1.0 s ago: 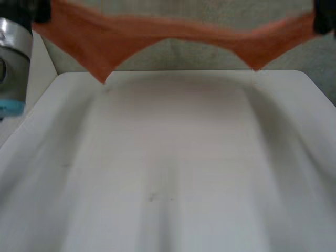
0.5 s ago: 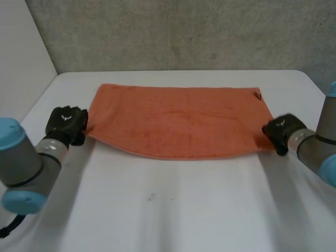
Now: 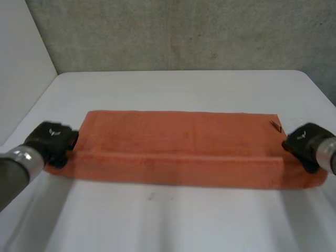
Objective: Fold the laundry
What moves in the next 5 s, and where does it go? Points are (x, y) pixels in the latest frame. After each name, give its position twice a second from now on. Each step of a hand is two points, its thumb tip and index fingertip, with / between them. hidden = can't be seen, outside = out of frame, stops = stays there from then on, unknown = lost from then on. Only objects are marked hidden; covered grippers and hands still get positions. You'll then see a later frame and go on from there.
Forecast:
orange towel: (185, 149) (185, 131) (184, 134) (184, 134) (208, 137) (215, 140) (198, 140) (182, 141) (173, 140) (165, 139) (160, 138)
left robot hand: (62, 163)/(73, 146) (97, 114)/(103, 96) (94, 103)/(106, 59) (97, 137)/(100, 89) (96, 140)/(99, 92) (96, 143)/(98, 95) (96, 143)/(99, 95) (97, 145)/(100, 96) (100, 148)/(105, 100) (104, 152)/(110, 104) (106, 154)/(112, 107)
right robot hand: (310, 169)/(287, 148) (272, 111)/(266, 96) (279, 124)/(271, 85) (288, 159)/(280, 131) outside outside outside (138, 156)/(125, 138) (137, 156)/(124, 140) (136, 157)/(123, 141) (136, 157)/(122, 142)

